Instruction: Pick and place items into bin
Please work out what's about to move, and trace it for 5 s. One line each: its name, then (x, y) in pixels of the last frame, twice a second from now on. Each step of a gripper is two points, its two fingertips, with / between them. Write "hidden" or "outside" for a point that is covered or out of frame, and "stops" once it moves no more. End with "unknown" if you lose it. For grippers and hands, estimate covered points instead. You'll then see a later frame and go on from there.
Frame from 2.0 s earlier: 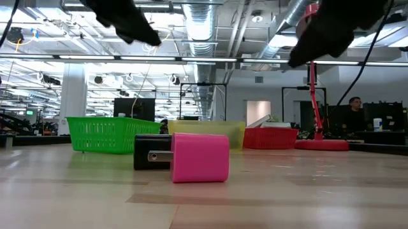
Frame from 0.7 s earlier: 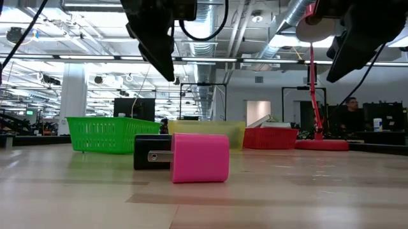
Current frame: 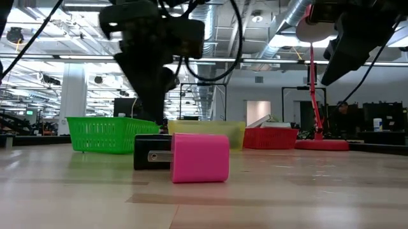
robot's left gripper: (160, 121)/(156, 116) (161, 115)/(158, 105) (167, 113)/(168, 103) (166, 116)/(167, 108) (165, 115)/(165, 107) (169, 114)/(168, 108) (185, 107)/(186, 99) (184, 107)/(187, 99) (172, 113)/(175, 108) (164, 121)/(165, 116) (162, 134)/(161, 132)

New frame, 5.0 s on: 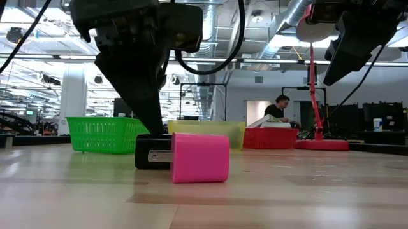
black USB wall charger: (157, 152) (157, 152) (157, 152) (157, 152) (156, 151) (152, 117) (148, 71) (133, 94) (114, 130) (112, 140) (112, 142)
robot's left gripper: (162, 134)/(161, 132) (160, 138)/(155, 138) (154, 166)/(144, 171) (160, 163)/(151, 168) (160, 162)/(154, 166) (156, 132)/(152, 135) (139, 67)/(136, 71) (127, 90)/(122, 96) (108, 103)/(100, 110) (116, 96)/(108, 104) (192, 57)/(191, 42)

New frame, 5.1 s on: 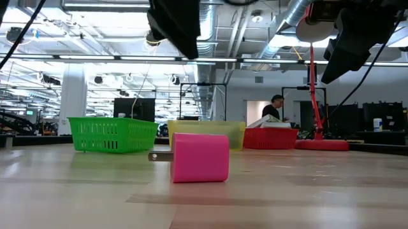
pink USB wall charger: (198, 158) (198, 158) (198, 158) (198, 158) (198, 158) (198, 158) (198, 158) (189, 152) (142, 121) (123, 102) (111, 85)
robot's left gripper: (195, 57)/(195, 41) (198, 71)/(205, 52) (207, 78)/(217, 56) (206, 84)/(215, 62) (201, 107)/(209, 89) (203, 133)/(210, 123) (199, 161)/(203, 163) (196, 172)/(200, 177) (150, 147)/(145, 149) (146, 85)/(143, 89) (124, 86)/(121, 91)
robot's right gripper: (327, 75)/(324, 81) (327, 74)/(324, 81) (327, 74)/(324, 81) (327, 74)/(324, 81) (333, 72)/(328, 79) (333, 71)/(328, 79) (333, 71)/(328, 78) (333, 71)/(328, 78) (333, 71)/(328, 78) (334, 72)/(329, 79) (345, 70)/(338, 77)

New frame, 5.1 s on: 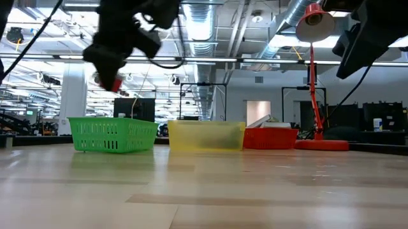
black USB wall charger: (112, 142) (112, 142) (112, 142) (112, 142) (142, 146) (153, 146) (163, 146) stops
pink USB wall charger: (109, 82) (123, 104) (118, 129) (115, 137) (136, 143) (140, 144) (144, 145) stops
green plastic basket: (113, 134) (113, 134) (114, 134) (114, 134) (144, 135) (149, 135) (154, 135) stops
robot's left gripper: (112, 85)/(109, 89) (122, 107)/(120, 110) (119, 110)/(116, 122) (112, 116)/(110, 126) (180, 107)/(179, 104) outside outside (104, 5)/outside (101, 3)/outside (108, 16)/outside (108, 20)/outside
robot's right gripper: (346, 69)/(339, 77) (328, 75)/(325, 81) (326, 76)/(323, 82) (329, 74)/(324, 80) outside/(324, 7) outside outside outside outside (378, 3)/(359, 18) (363, 24)/(348, 35)

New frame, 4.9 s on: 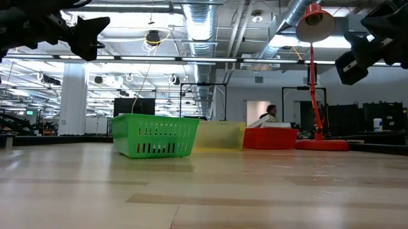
robot's left gripper: (108, 17)/outside (107, 38)/(85, 16) (108, 39)/(85, 17) (110, 26)/(88, 1) outside (85, 36)/(56, 17) (86, 39)/(58, 22) stops

